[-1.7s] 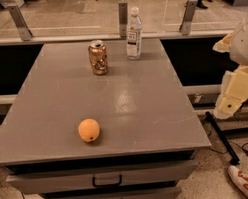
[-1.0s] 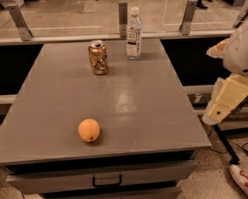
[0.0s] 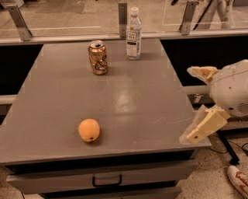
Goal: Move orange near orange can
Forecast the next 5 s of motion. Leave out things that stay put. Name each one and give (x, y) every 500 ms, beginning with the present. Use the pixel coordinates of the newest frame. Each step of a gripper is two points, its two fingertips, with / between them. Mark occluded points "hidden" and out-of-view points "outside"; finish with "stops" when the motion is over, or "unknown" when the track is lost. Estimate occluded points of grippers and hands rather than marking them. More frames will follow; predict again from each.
orange fruit: (89, 130) (89, 130) (89, 130) (89, 130) (89, 130) (89, 130) (89, 130) (89, 130) (89, 130) (89, 129) (89, 124)
robot gripper with cream fingers: (188, 70)/(181, 140) (173, 69)/(168, 141) (158, 67)/(155, 142) (134, 70)/(128, 146) (115, 79)/(108, 149) (102, 86)/(94, 153) (96, 91)/(88, 154) (96, 93)/(88, 152) (92, 94)/(88, 153) (89, 98)/(87, 150) (87, 105)/(85, 139)

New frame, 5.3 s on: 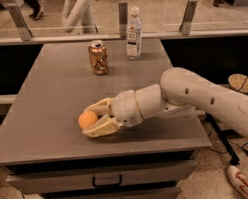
orange fruit: (89, 121) (92, 114) (99, 96) (104, 84) (110, 71) (106, 69) (104, 68) (105, 71) (108, 74) (109, 76) (105, 75)
robot gripper with cream fingers: (85, 111)/(83, 132) (88, 104)/(86, 125) (96, 87)/(92, 105) (103, 76)/(97, 91) (110, 65)/(102, 77) (106, 62)/(97, 74) (104, 62)/(95, 73) (106, 64)/(97, 75) (115, 60)/(96, 81) (124, 56)/(95, 87) (126, 56)/(98, 87)

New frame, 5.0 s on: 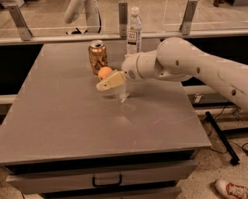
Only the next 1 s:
robot gripper with cream fingers: (126, 56)/(98, 87) (140, 52)/(113, 83) (162, 45)/(137, 76)

